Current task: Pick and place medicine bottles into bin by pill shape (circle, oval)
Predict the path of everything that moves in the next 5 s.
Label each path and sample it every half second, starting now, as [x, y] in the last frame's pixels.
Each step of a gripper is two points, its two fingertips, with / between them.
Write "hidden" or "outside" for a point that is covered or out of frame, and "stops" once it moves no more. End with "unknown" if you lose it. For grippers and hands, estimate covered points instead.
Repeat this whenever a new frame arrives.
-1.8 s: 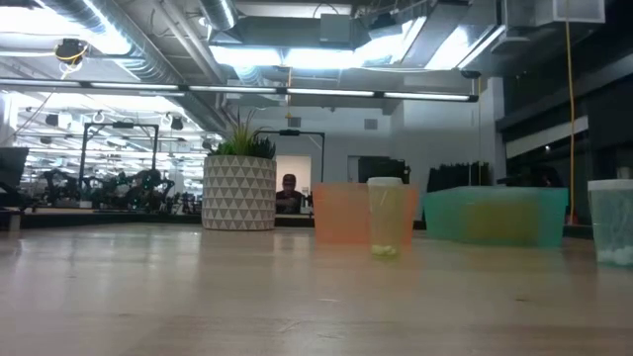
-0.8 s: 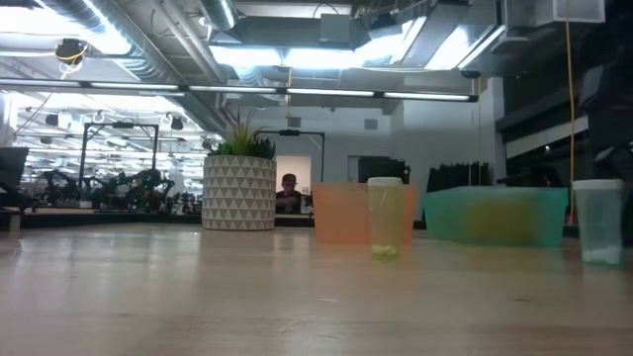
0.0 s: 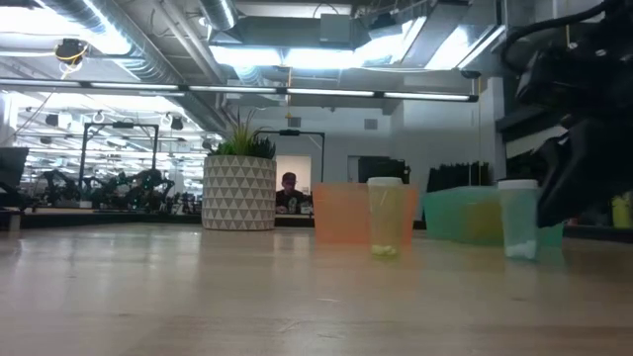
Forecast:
pale blue pill bottle with white cap: [519, 220] [499, 220] [492, 220] stops
robot's left gripper: outside outside outside outside outside outside outside outside [403, 74]/[435, 41] [353, 130]/[363, 117] [347, 147]/[352, 139]
robot's right gripper: [547, 222]/[539, 223] [518, 215]/[512, 216] [552, 117]/[544, 129] outside outside [517, 54]/[508, 64] [509, 79]/[503, 86] [499, 94]/[494, 99] stops

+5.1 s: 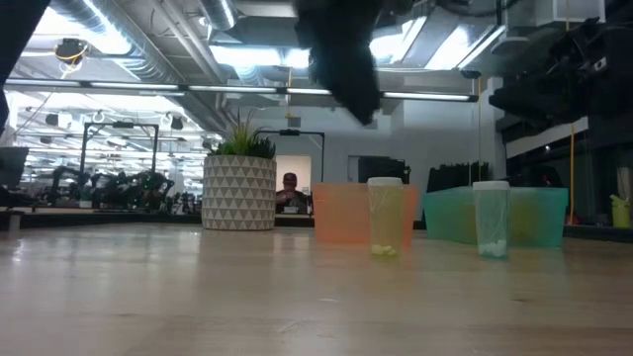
yellow pill bottle with white cap: [386, 218] [386, 218] [389, 218] [393, 219] [393, 208] [384, 131] [365, 144] [341, 129] [315, 98] [333, 118] [340, 160]
robot's left gripper: [358, 129]/[363, 120] [369, 155]/[375, 150] [372, 199]/[378, 201] [394, 199]/[405, 202] [395, 199]/[404, 201] [389, 106]/[398, 100] [365, 136]/[372, 133] [349, 124]/[355, 121] [324, 90]/[327, 87] [334, 108]/[339, 105] [343, 149]/[348, 148]

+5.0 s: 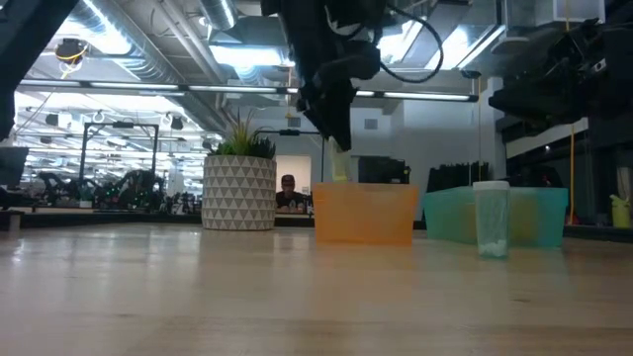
yellow pill bottle with white cap: [340, 160] [342, 193] [341, 208] stops
robot's left gripper: [343, 149]/[348, 148] [342, 181]/[346, 181] [341, 199]/[345, 201] [341, 204]/[345, 205] [341, 203]/[346, 205] [338, 203]/[348, 206] [383, 140]/[401, 134] [443, 66]/[473, 36] [454, 42]/[491, 2] [443, 102]/[475, 81] [472, 129]/[504, 112]

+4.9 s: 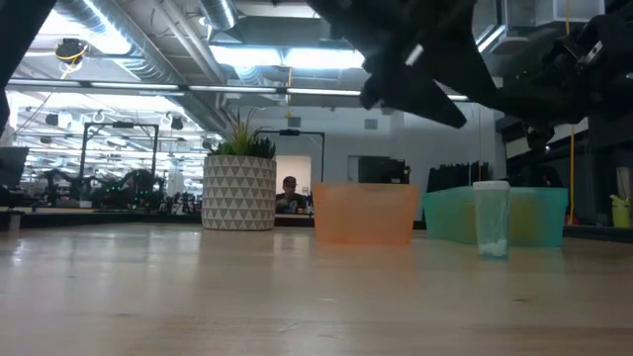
pale blue pill bottle with white cap: [492, 220] [492, 220] [492, 220] [492, 220] [492, 220] [495, 209] [451, 126] [361, 60] [305, 72] [304, 67] [350, 115]
robot's left gripper: [463, 123]/[493, 105] [491, 90]/[523, 69] [508, 124]/[541, 109] [480, 160]/[506, 153] [484, 193]/[511, 194] [485, 199]/[507, 201] [477, 103]/[490, 98] [375, 26]/[381, 19] [312, 70]/[314, 68] [267, 48]/[270, 46] [367, 112]/[375, 107]

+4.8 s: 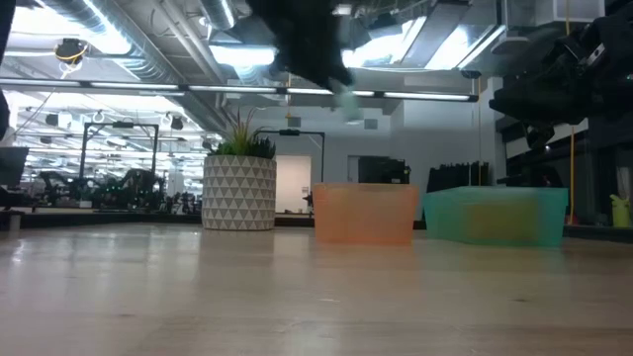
pale blue pill bottle with white cap: [347, 101] [355, 137] [363, 173] [370, 202] [375, 204] [375, 204] [375, 208] stops
robot's left gripper: [335, 89]/[342, 85] [370, 142]/[378, 140] [369, 185]/[377, 186] [368, 187]/[375, 188] [372, 186]/[381, 186] [373, 187]/[382, 187] [372, 187]/[382, 187] [371, 188]/[384, 187] [396, 135]/[414, 128] [364, 48]/[379, 24] [261, 21]/[255, 3]

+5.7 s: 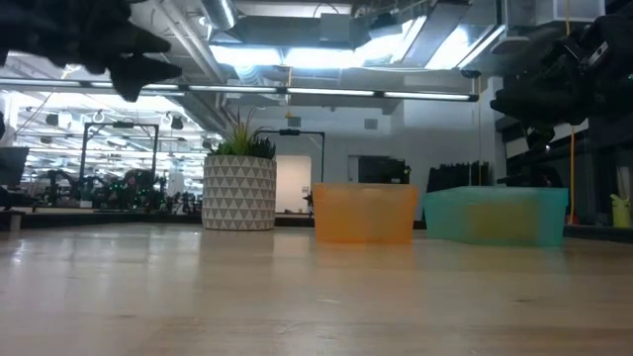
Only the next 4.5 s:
robot's left gripper: [186, 72]/[176, 51] [171, 83]/[156, 63] [171, 91]/[157, 71] stops

